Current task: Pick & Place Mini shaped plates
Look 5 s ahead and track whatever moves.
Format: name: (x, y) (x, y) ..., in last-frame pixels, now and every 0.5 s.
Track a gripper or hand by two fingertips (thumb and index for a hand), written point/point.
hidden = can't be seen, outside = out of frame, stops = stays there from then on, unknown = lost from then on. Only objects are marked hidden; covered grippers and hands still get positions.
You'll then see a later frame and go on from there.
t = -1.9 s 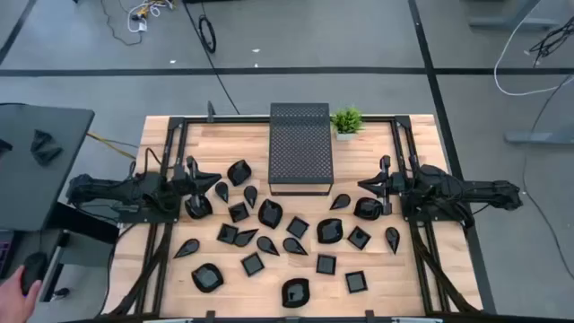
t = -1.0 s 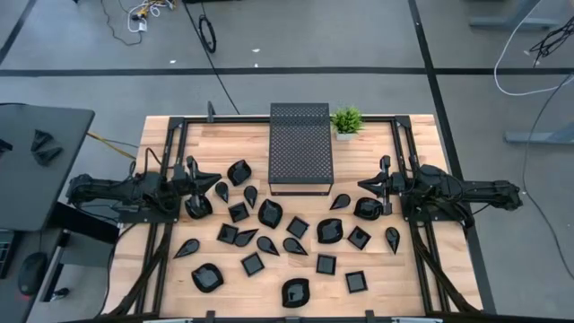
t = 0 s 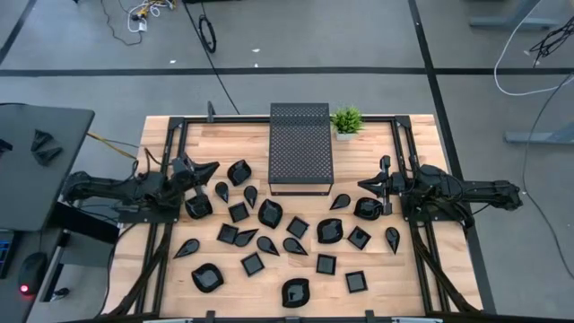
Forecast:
black leaf-shaped plate: (239, 172) (239, 172) (239, 172) (239, 172) (240, 173) (238, 168) (233, 161) (254, 145) (275, 129) (288, 119) (289, 120)
robot's left gripper: (219, 162)/(220, 164) (228, 159)/(229, 160) (226, 161)/(231, 165) (228, 168)/(235, 172) (231, 170)/(235, 172) (233, 171)/(233, 171) (225, 151)/(225, 151) (258, 114)/(258, 114) (285, 120)/(285, 120) (280, 115)/(280, 116) (279, 114)/(283, 117)

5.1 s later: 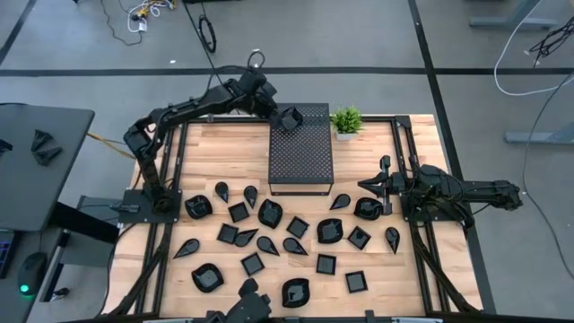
robot's left gripper: (280, 112)/(283, 116) (278, 100)/(281, 107) (284, 92)/(286, 100) (287, 91)/(289, 98) (287, 91)/(289, 98) (278, 115)/(280, 122) (259, 125)/(262, 132) (261, 143)/(262, 151) stops
robot's right gripper: (357, 184)/(357, 183) (357, 185)/(357, 183) (357, 184)/(357, 183) (357, 184)/(357, 183) (357, 184)/(357, 183) (357, 184)/(357, 183) (361, 171)/(361, 170) (374, 170)/(374, 169) (345, 195)/(345, 194) (339, 216)/(340, 210) (339, 212)/(338, 207)

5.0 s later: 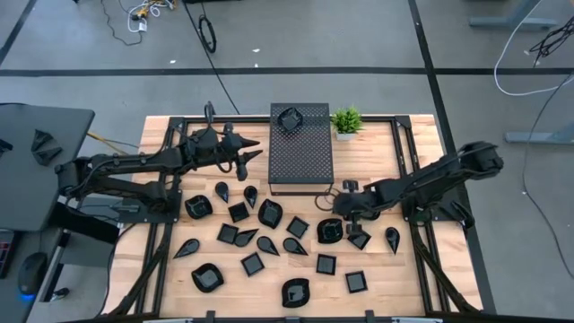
black teardrop-shaped plate: hidden hidden hidden (321, 195) (311, 134) (313, 126) stops
robot's right gripper: (339, 212)/(338, 207) (338, 207)/(338, 205) (336, 215)/(336, 214) (317, 195)/(316, 195) (308, 137)/(308, 137) (314, 131)/(313, 130) (316, 131)/(314, 126) (320, 124)/(319, 118) (329, 154)/(329, 147) (349, 210)/(349, 203) (367, 222)/(368, 216)

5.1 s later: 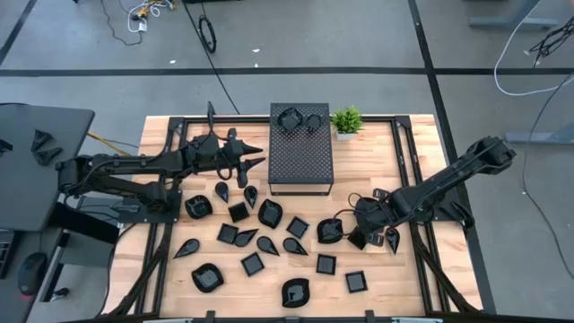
black leaf-shaped plate: (368, 208) (368, 208) (368, 208) (329, 217) (309, 217) (306, 216) (302, 197) (296, 162) (291, 128) (290, 112) (290, 115)
robot's left gripper: (263, 151)/(265, 159) (263, 150)/(265, 158) (263, 150)/(265, 158) (283, 187)/(280, 196) (300, 209)/(287, 222) (297, 213)/(292, 219) (291, 219)/(290, 220) (290, 209)/(290, 210) (284, 139)/(283, 139) (284, 120)/(284, 120) (283, 123)/(283, 123)
robot's right gripper: (367, 223)/(368, 217) (368, 220)/(370, 211) (369, 216)/(369, 215) (335, 227)/(335, 227) (318, 225)/(317, 225) (317, 224)/(317, 224) (314, 220)/(312, 217) (325, 214)/(320, 202) (322, 223)/(318, 213) (322, 228)/(318, 220) (321, 227)/(318, 220)

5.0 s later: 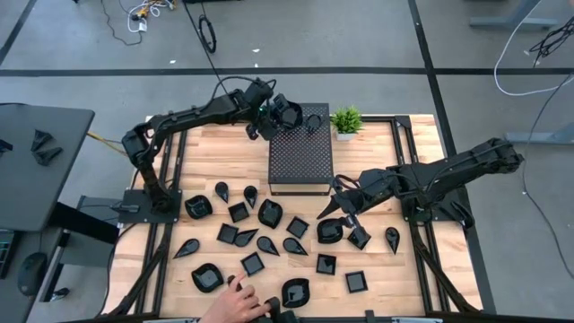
hand on the left: (256, 320)/(270, 306) (257, 320)/(271, 306) (256, 319)/(271, 303) (254, 313)/(268, 295) (251, 309)/(265, 289) outside outside outside outside outside outside
robot's left gripper: (283, 123)/(283, 123) (282, 125)/(281, 126) (284, 123)/(280, 126) (284, 110)/(280, 115) (283, 105)/(280, 111) (275, 95)/(274, 102) (279, 133)/(279, 134) (284, 182)/(284, 182) (282, 180)/(282, 181) stops
robot's right gripper: (321, 227)/(318, 220) (321, 227)/(318, 220) (321, 227)/(318, 220) (321, 227)/(318, 220) (321, 227)/(318, 220) (321, 227)/(318, 220) (324, 231)/(322, 225) (355, 254)/(353, 249) (370, 243)/(365, 234) (368, 247)/(364, 243) (367, 250)/(361, 245)

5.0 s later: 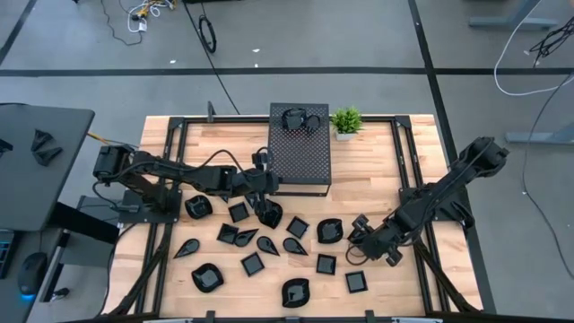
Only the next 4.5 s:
black square plate: (359, 238) (356, 235) (351, 234) (344, 228) (338, 223) (338, 223) (333, 217) (308, 182) hidden hidden
robot's left gripper: (280, 177)/(280, 178) (280, 178)/(280, 179) (271, 179)/(271, 180) (273, 179)/(273, 180) (248, 183)/(248, 183) (264, 186)/(264, 186) (267, 187)/(267, 187) (248, 179)/(249, 180) stops
robot's right gripper: (367, 250)/(361, 245) (360, 244)/(360, 243) (351, 240)/(351, 240) (343, 233)/(343, 232) (340, 229)/(340, 229) (340, 229)/(340, 229) (337, 230)/(337, 229) (303, 183)/(303, 183) (296, 155)/(296, 155) (295, 150)/(295, 150)

